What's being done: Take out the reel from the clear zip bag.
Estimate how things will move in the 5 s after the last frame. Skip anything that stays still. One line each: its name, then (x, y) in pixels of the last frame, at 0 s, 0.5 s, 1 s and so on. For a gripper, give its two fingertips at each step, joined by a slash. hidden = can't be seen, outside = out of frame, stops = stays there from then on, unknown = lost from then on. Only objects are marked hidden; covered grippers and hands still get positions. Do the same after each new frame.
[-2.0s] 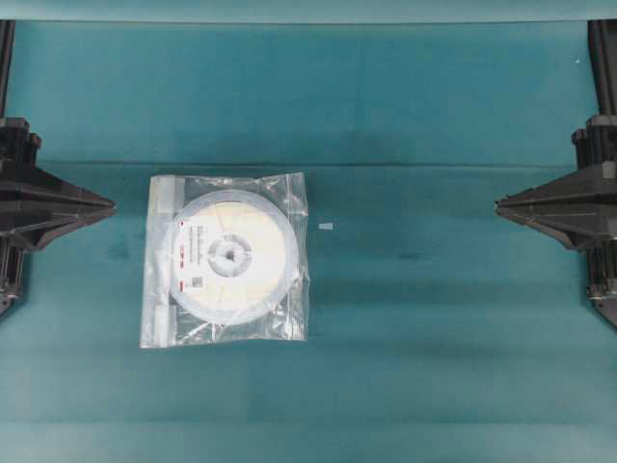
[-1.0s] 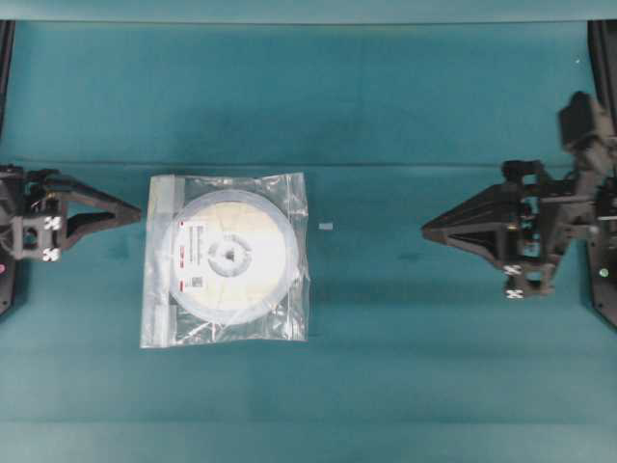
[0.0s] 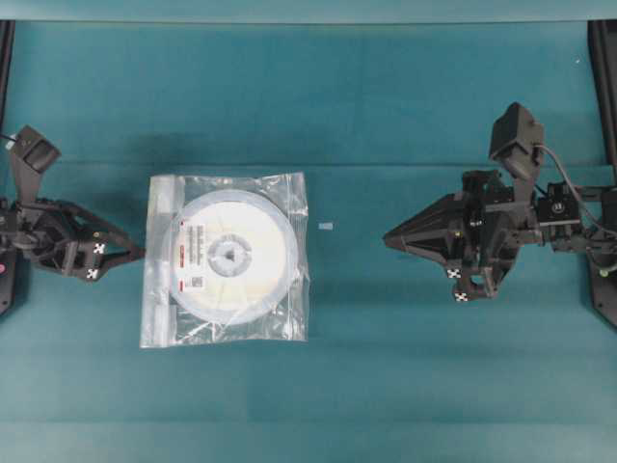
robot's left gripper: (126, 232)/(147, 252) (151, 234)/(172, 252) (162, 236)/(174, 246) (165, 243)/(166, 244) (164, 243)/(165, 244) (161, 245)/(162, 246) stops
robot's right gripper: (391, 238)/(392, 236) (391, 238)/(392, 236) (393, 242)/(394, 240) (394, 258)/(395, 256) (338, 256)/(343, 251) (301, 253)/(316, 240) (273, 246)/(307, 225) (266, 248)/(302, 226) (259, 247)/(296, 226) (255, 250)/(290, 231) (278, 243)/(287, 240)

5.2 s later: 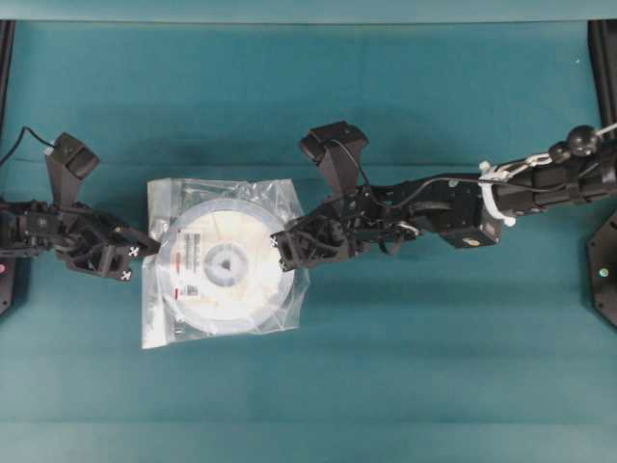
white component reel: (226, 265) (240, 263) (277, 254) (314, 254) (346, 255) (382, 252) stops
robot's left gripper: (158, 246)/(159, 247) (158, 246)/(159, 247) (158, 246)/(159, 247) (158, 246)/(159, 247) (158, 246)/(159, 247) (159, 246)/(160, 247) (159, 246)/(160, 247) (162, 245)/(163, 246) (164, 245)/(165, 246) (159, 240)/(177, 255) (155, 232)/(182, 260)
robot's right gripper: (281, 243)/(289, 240) (302, 243)/(308, 241) (338, 235)/(344, 232) (375, 239)/(381, 237) (406, 236)/(411, 235) (444, 235)/(447, 234) (447, 235)/(450, 234) (446, 236)/(450, 234) (421, 238)/(463, 226) (421, 231)/(461, 219) (424, 228)/(462, 214)

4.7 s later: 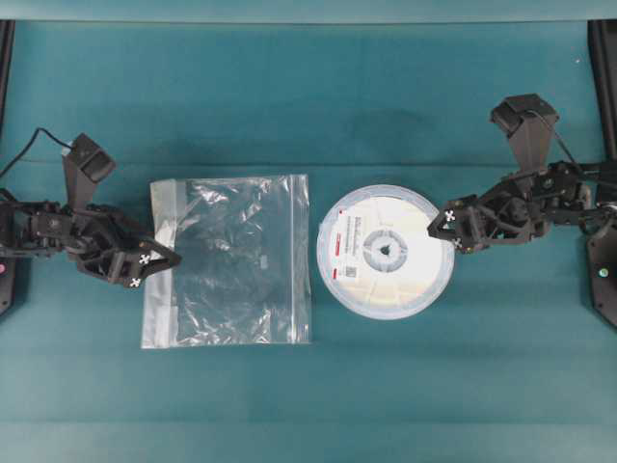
robot's left gripper: (159, 237)/(183, 258) (152, 223)/(178, 254) (141, 201)/(156, 237) (129, 190)/(132, 244) (120, 180)/(120, 244) (110, 172)/(108, 238) (82, 158)/(78, 229) stops
robot's right gripper: (422, 230)/(462, 218) (425, 226)/(462, 211) (427, 226)/(464, 209) (429, 224)/(460, 199) (445, 218)/(462, 181) (479, 219)/(481, 164) (510, 211)/(510, 152) (511, 211)/(512, 152) (514, 210)/(514, 150) (514, 210)/(514, 151) (522, 208)/(521, 148)

